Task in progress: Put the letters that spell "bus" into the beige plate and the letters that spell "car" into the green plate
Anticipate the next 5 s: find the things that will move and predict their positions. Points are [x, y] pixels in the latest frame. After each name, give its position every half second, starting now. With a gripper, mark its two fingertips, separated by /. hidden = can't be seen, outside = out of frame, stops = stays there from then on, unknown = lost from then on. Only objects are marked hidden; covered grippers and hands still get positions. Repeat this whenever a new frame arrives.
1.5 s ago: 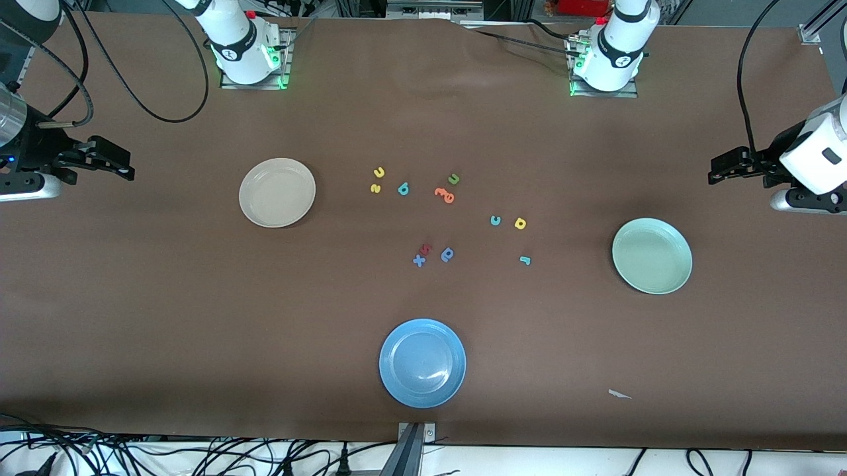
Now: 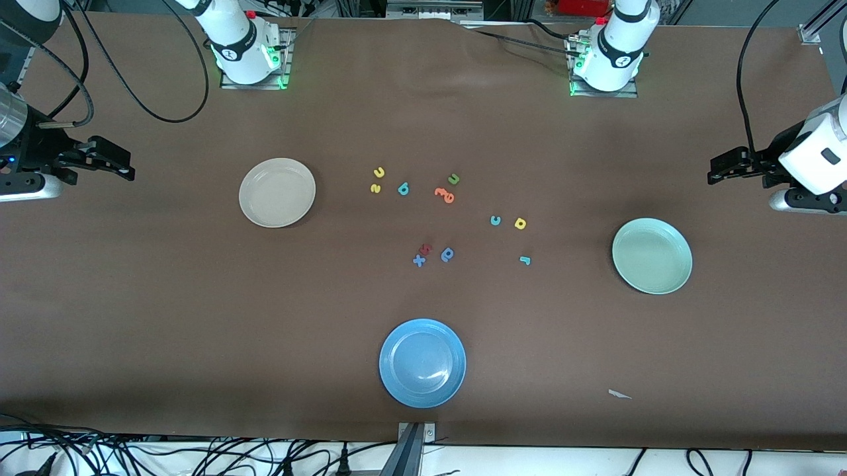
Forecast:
robot's left gripper: [710, 179]/[761, 182] [710, 179]/[761, 182] [710, 179]/[761, 182] [710, 179]/[761, 182] [710, 179]/[761, 182] [710, 179]/[761, 182] [708, 182]/[758, 185] [675, 200]/[722, 205] [610, 233]/[653, 235] [523, 242]/[561, 241] [507, 224]/[540, 225]

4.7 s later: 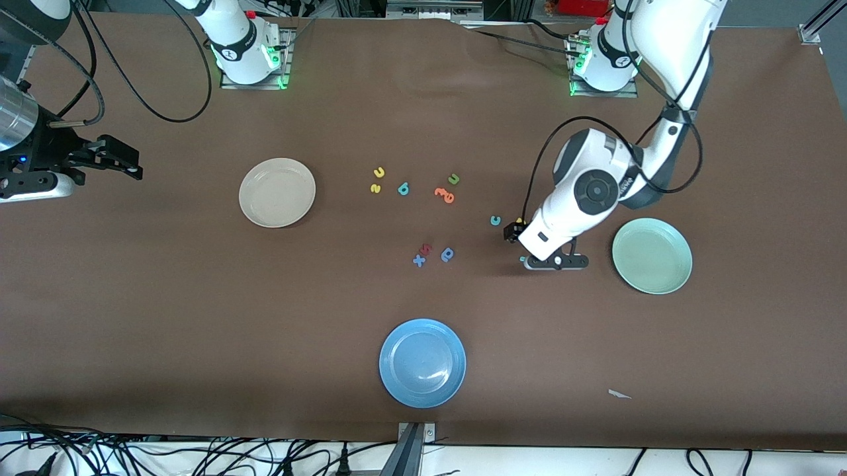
yellow letter a: [520, 223] hidden hidden hidden hidden hidden hidden hidden [656, 264] hidden [652, 268]
robot's left gripper: [513, 239]/[549, 239] [505, 220]/[538, 221] [508, 220]/[536, 221] [505, 221]/[526, 221] [510, 223]/[525, 223] [512, 223]/[523, 224] [547, 235]/[559, 236] [635, 250]/[648, 253] [659, 257]/[676, 257] [616, 265]/[652, 263] [529, 261]/[562, 253]
robot's right gripper: [86, 179]/[138, 175] [86, 179]/[138, 175] [86, 179]/[138, 175] [85, 180]/[139, 175] [86, 180]/[140, 175] [113, 190]/[165, 184] [171, 195]/[220, 190] [259, 198]/[304, 197] [317, 191]/[355, 191] [322, 190]/[357, 189] [341, 189]/[375, 189]

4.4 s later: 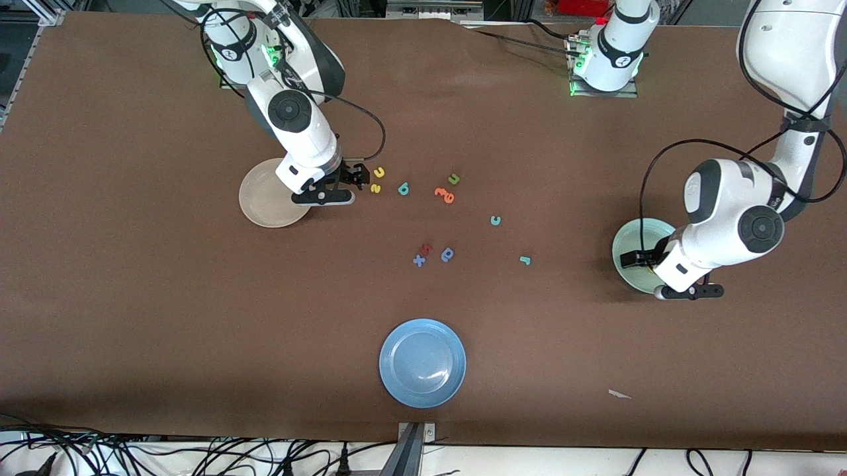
yellow letter s: [375, 188] [375, 188] hidden hidden hidden hidden hidden hidden hidden hidden [287, 196]
robot's left gripper: [625, 263]/[661, 262] [536, 262]/[569, 254] [508, 258]/[538, 249] [513, 257]/[536, 252] [516, 258]/[533, 254] [518, 260]/[532, 256] [521, 260]/[530, 257] [523, 260]/[529, 258] [523, 260]/[529, 258] [533, 263]/[539, 262] [597, 260]/[604, 260]
robot's right gripper: [322, 189]/[358, 188] [339, 188]/[373, 189] [352, 193]/[384, 194] [357, 192]/[389, 193] [361, 194]/[386, 194] [366, 194]/[381, 195] [368, 194]/[380, 195] [355, 200]/[368, 200] [299, 202]/[312, 201] [276, 195]/[292, 193] [276, 189]/[311, 186]

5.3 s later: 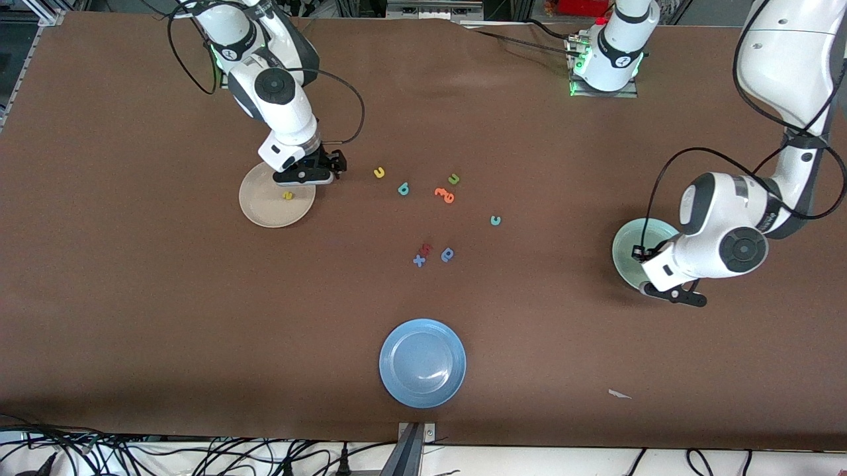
robot's left gripper: [643, 258]/[649, 260] [653, 256]/[672, 259] [577, 251]/[613, 251] [506, 233]/[539, 227] [489, 221]/[522, 214] [484, 219]/[512, 214] [486, 222]/[503, 218] [488, 221]/[497, 219] [502, 229]/[512, 227] [580, 253]/[591, 253] [636, 255]/[648, 258]
robot's right gripper: [302, 179]/[336, 177] [352, 160]/[384, 160] [356, 165]/[388, 164] [360, 172]/[390, 169] [368, 175]/[391, 174] [373, 178]/[385, 177] [357, 186]/[367, 186] [331, 185]/[334, 185] [340, 180]/[365, 179] [354, 178]/[377, 177] [356, 179]/[378, 177]

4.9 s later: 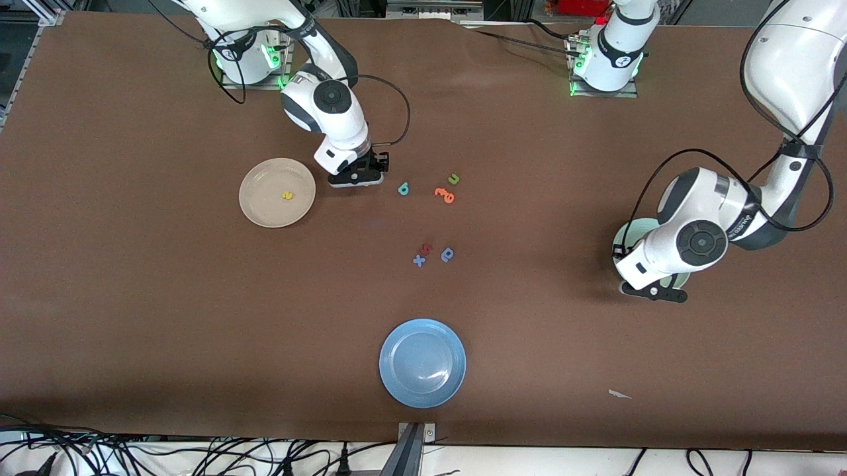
yellow letter u: hidden hidden hidden [364, 186] hidden [294, 208] stops
robot's left gripper: [628, 256]/[639, 258] [636, 256]/[660, 262] [647, 266]/[685, 271] [656, 265]/[695, 268] [666, 236]/[707, 237] [692, 196]/[740, 199] [701, 172]/[753, 176] stops
robot's right gripper: [356, 179]/[377, 177] [359, 180]/[377, 178] [364, 180]/[372, 179] [358, 184]/[368, 183] [298, 199]/[308, 198] [277, 198]/[293, 196] [297, 188]/[322, 186] [365, 171]/[388, 171] [391, 182]/[413, 184] [389, 191]/[410, 193] [395, 193]/[405, 194]

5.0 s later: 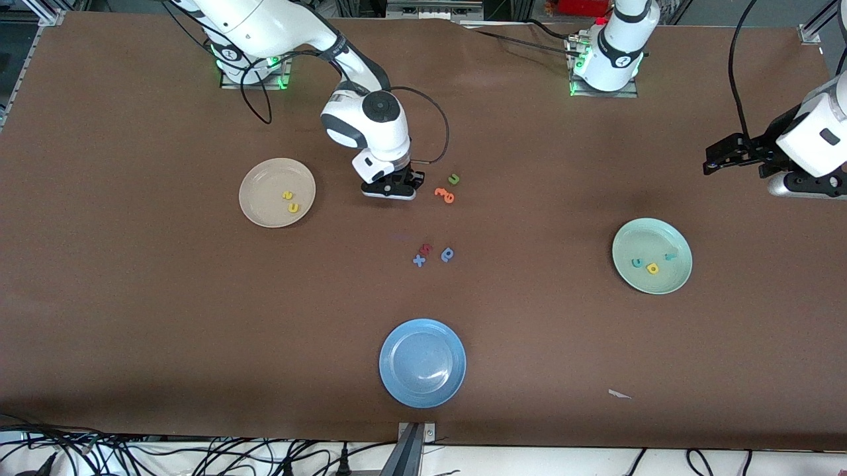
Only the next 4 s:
robot's right gripper: [395, 193]/[405, 194] [378, 203]/[389, 204] [309, 199]/[321, 199] [278, 185]/[298, 185] [262, 181]/[298, 184] [236, 171]/[280, 171] [168, 166]/[218, 162] [125, 162]/[177, 157] [102, 163]/[155, 158]

